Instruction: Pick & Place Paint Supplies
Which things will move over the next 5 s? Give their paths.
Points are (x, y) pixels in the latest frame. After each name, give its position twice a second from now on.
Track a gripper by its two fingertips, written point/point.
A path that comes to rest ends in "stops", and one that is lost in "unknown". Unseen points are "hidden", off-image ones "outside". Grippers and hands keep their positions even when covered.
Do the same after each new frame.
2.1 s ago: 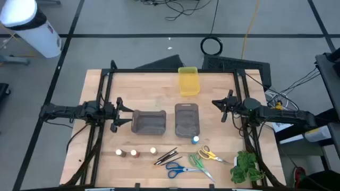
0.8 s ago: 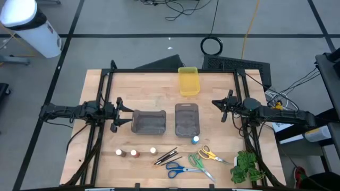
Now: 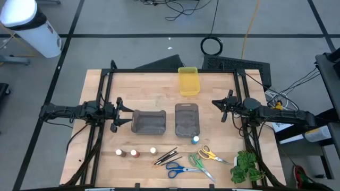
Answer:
robot's right gripper: (211, 103)/(211, 103) (211, 103)/(211, 103) (211, 103)/(211, 103) (211, 103)/(211, 103) (211, 103)/(211, 103) (211, 103)/(211, 103) (211, 103)/(211, 103) (212, 102)/(212, 102) (215, 114)/(215, 114) (218, 143)/(218, 143) (193, 164)/(192, 164)

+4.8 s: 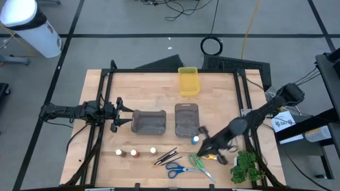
yellow-handled scissors: (211, 155) (211, 155) (211, 155) hidden hidden hidden (216, 154) (214, 155) (206, 153) (203, 153) (202, 153)
robot's right gripper: (196, 158)/(196, 158) (206, 180)/(205, 180) (201, 177)/(195, 163) (204, 158)/(201, 147) (206, 160)/(204, 149) (207, 161)/(206, 149) (219, 166)/(218, 155) (216, 160)/(216, 155) (211, 156)/(210, 153) (209, 152)/(209, 149) (208, 156)/(206, 149)

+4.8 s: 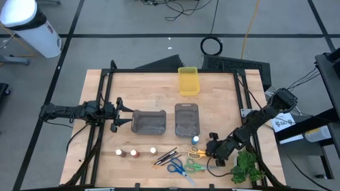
yellow-handled scissors: (202, 153) (202, 153) (201, 153) (200, 153) (202, 150) (205, 152) (203, 157) (196, 150) (186, 129) (183, 115) (183, 113)
robot's right gripper: (208, 154)/(207, 150) (205, 154)/(204, 145) (206, 151)/(205, 144) (207, 150)/(206, 146) (205, 151)/(204, 147) (206, 155)/(205, 151) (206, 163)/(205, 158) (196, 154)/(195, 150) (184, 126)/(184, 122) (181, 113)/(182, 110) (185, 114)/(187, 112)

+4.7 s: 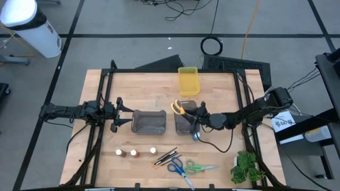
robot's right gripper: (182, 114)/(183, 111) (185, 116)/(187, 114) (186, 117)/(188, 114) (184, 118)/(188, 113) (190, 165)/(186, 154) (210, 174)/(208, 167) (215, 171)/(213, 163) (212, 172)/(209, 166) (216, 161)/(215, 160) (211, 159)/(210, 158) (206, 164)/(206, 164)

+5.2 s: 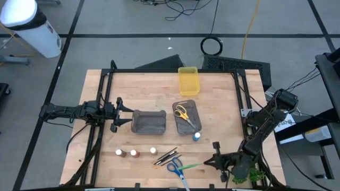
green-handled scissors: (192, 166) (186, 145) (180, 124) (180, 114) stops
robot's right gripper: (204, 164)/(204, 164) (190, 152)/(190, 152) (178, 125)/(178, 125) (184, 119)/(184, 119) (183, 121)/(183, 117) (180, 118)/(183, 110) (179, 119)/(181, 111) (182, 126)/(183, 118) (198, 142)/(197, 133) (195, 140)/(195, 132) (195, 140)/(194, 132)

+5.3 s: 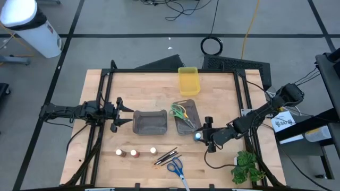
blue paint bottle with white cap: (197, 137) (195, 138) (191, 131) (186, 104) (183, 73) (183, 70) (180, 72) stops
robot's right gripper: (197, 140)/(196, 132) (197, 139)/(197, 136) (191, 140)/(191, 136) (189, 99)/(190, 96) (182, 69)/(183, 67) (183, 66)/(184, 64) (178, 70)/(180, 68) (178, 71)/(180, 67) (184, 77)/(186, 71) (195, 149)/(191, 142) (185, 176)/(182, 169)

